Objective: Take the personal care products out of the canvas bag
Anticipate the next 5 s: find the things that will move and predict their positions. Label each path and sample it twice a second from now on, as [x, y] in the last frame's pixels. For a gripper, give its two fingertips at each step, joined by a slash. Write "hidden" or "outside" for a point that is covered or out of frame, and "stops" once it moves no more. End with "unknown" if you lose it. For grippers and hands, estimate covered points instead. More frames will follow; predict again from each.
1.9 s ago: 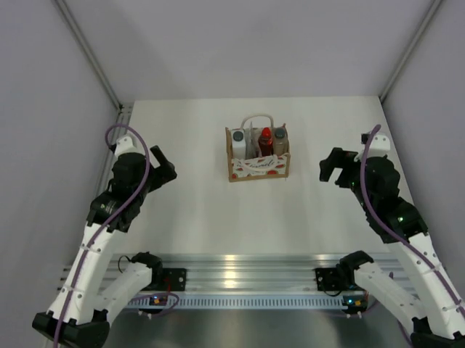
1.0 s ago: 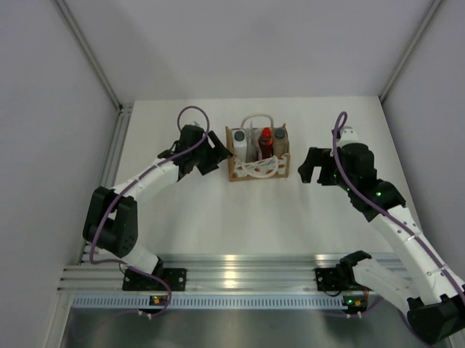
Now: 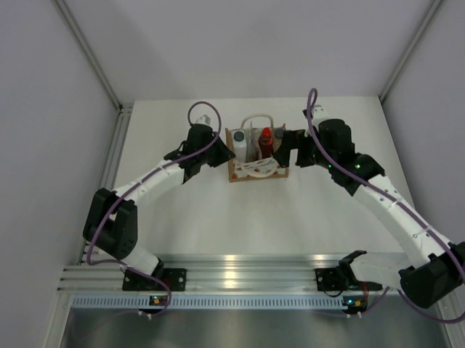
white bottle with dark cap: [240, 150] [239, 151] [236, 151] [235, 152] [235, 152] [237, 144] [262, 130] [331, 135] [321, 149] stops
left gripper: [230, 152]/[235, 156] [227, 157]/[230, 159] [225, 159]/[227, 161] stops
right gripper: [280, 165]/[300, 165] [233, 154]/[246, 152] [226, 149]/[245, 150] [225, 152]/[245, 154] [225, 153]/[244, 154] [229, 145]/[247, 147] [255, 130]/[272, 131] [322, 130]/[339, 133] [312, 143]/[328, 146] [292, 131]/[307, 133] [240, 149]/[253, 147]

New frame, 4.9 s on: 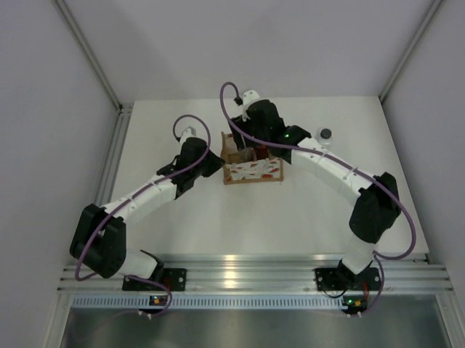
silver-white squeeze tube: [246, 151] [247, 151] [248, 152] [248, 153] [249, 150] [249, 147] [251, 143] [261, 139] [294, 141] [301, 166] [303, 173]
right gripper: [240, 149]/[253, 146] [238, 148]/[253, 148] [241, 149]/[253, 149] [243, 152]/[251, 151] [244, 151]/[250, 150] [245, 144]/[251, 143] [248, 136]/[254, 136] [260, 126]/[265, 127] [298, 128]/[303, 129] [303, 154]/[307, 155] [297, 153]/[308, 156]

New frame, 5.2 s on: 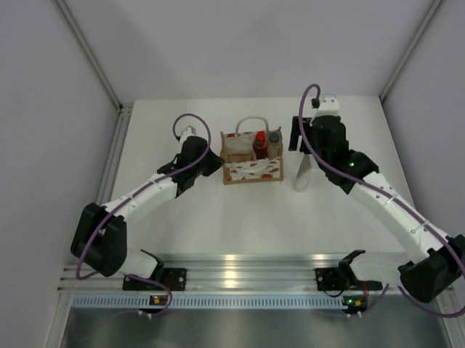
red bottle: [260, 152] [260, 152] [260, 152] [260, 152] [258, 153] [255, 154] [257, 149] [312, 140] [352, 156] [338, 172] [336, 174]
right gripper: [293, 149]/[307, 152] [258, 143]/[273, 144] [253, 144]/[270, 146] [247, 149]/[267, 150] [245, 154]/[265, 155] [247, 158]/[265, 158] [252, 149]/[268, 149] [305, 135]/[322, 138] [343, 150]/[360, 153] [328, 165]/[346, 170] [323, 148]/[339, 153]

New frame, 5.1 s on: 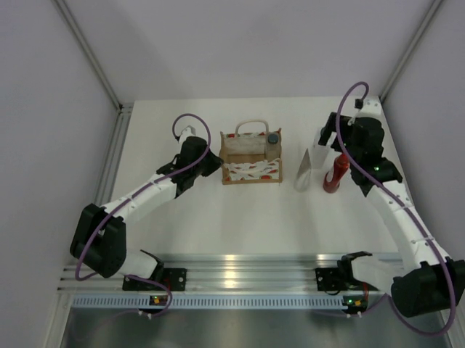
clear bottle with dark cap: [272, 152] [272, 152] [272, 152] [272, 152] [271, 152] [269, 152] [268, 150] [269, 148] [271, 145] [279, 139] [285, 153]
right gripper: [322, 144]/[337, 149] [272, 141]/[286, 140] [265, 145]/[281, 143] [263, 146]/[280, 146] [262, 148]/[279, 148] [260, 150]/[277, 149] [259, 150]/[276, 149] [260, 148]/[278, 147] [264, 145]/[281, 144] [275, 137]/[292, 136] [283, 150]/[300, 150]

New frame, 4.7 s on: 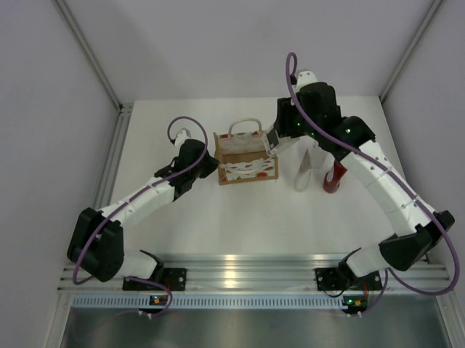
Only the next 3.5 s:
clear bottle with dark cap: [283, 136] [286, 162] [289, 184] [286, 190] [282, 192] stops
left gripper: [218, 162]/[219, 164] [218, 162]/[219, 164] [218, 162]/[219, 164] [218, 162]/[219, 164] [213, 153]/[221, 162] [200, 132]/[217, 152] [173, 133]/[193, 160] [153, 154]/[170, 182]
right gripper: [280, 134]/[297, 134] [285, 159]/[301, 158] [286, 182]/[302, 180] [282, 184]/[298, 182] [280, 175]/[297, 173] [298, 169]/[316, 170] [318, 176]/[335, 180] [326, 184]/[342, 190]

